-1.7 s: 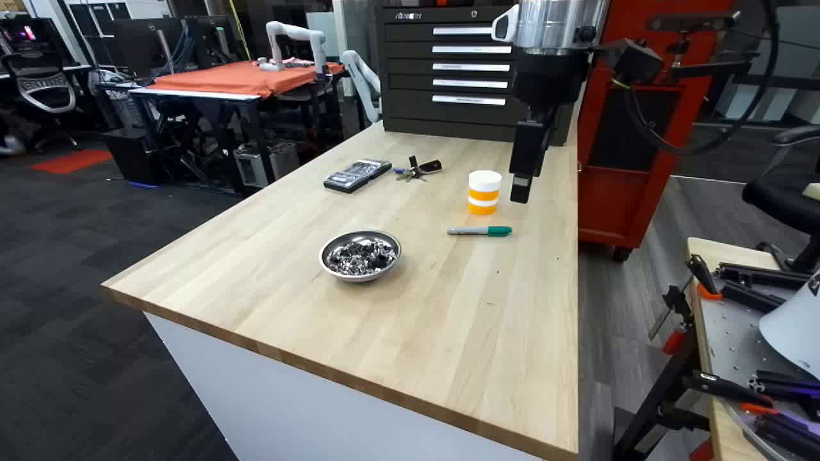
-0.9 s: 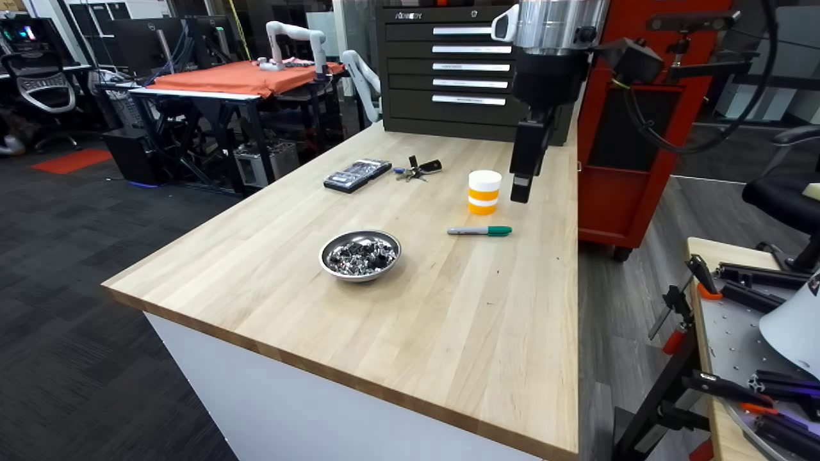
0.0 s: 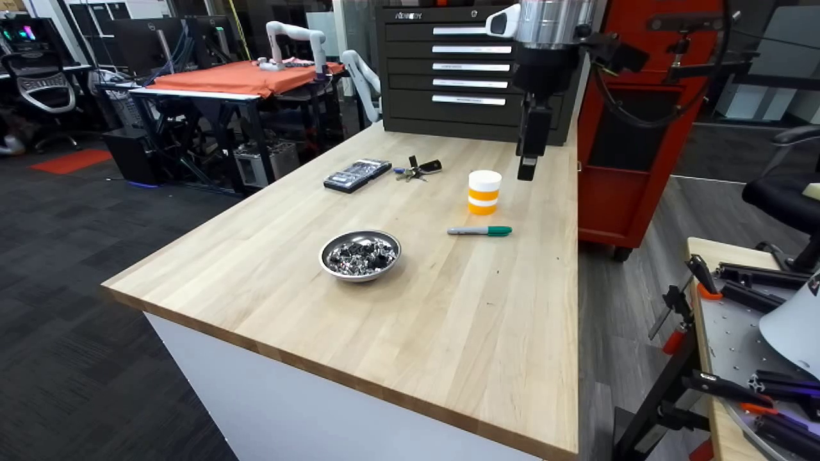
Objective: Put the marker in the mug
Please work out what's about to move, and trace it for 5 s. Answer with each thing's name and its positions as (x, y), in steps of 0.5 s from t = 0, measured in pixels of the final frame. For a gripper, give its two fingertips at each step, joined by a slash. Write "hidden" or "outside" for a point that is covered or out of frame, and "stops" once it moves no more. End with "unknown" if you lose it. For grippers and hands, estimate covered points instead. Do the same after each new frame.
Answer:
black two-finger gripper: (525, 178)/(520, 154) (528, 179)/(517, 156) (530, 180)/(515, 158) (530, 184)/(515, 162) (527, 196)/(511, 172) (517, 208)/(502, 184) (512, 220)/(499, 195) (509, 231)/(498, 206) (508, 241)/(498, 217) (507, 248)/(498, 225) (499, 239)/(496, 231)

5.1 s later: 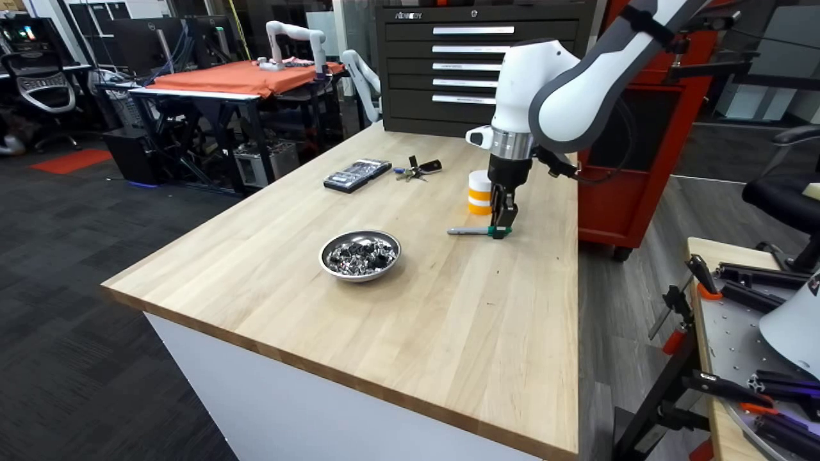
gray marker with green cap: (479, 230) (477, 226) (476, 210) (477, 184) (487, 159) (500, 148) (514, 145) (518, 148) (517, 152) (511, 155) (499, 171)
black two-finger gripper: (497, 237)/(496, 232) (495, 233)/(494, 228) (492, 216)/(491, 211) (495, 188)/(494, 184) (505, 162)/(503, 158) (518, 149)/(515, 146) (531, 144)/(527, 141) (535, 144)/(531, 142) (533, 147)/(529, 145) (525, 149)/(521, 147) (517, 155)/(511, 146)

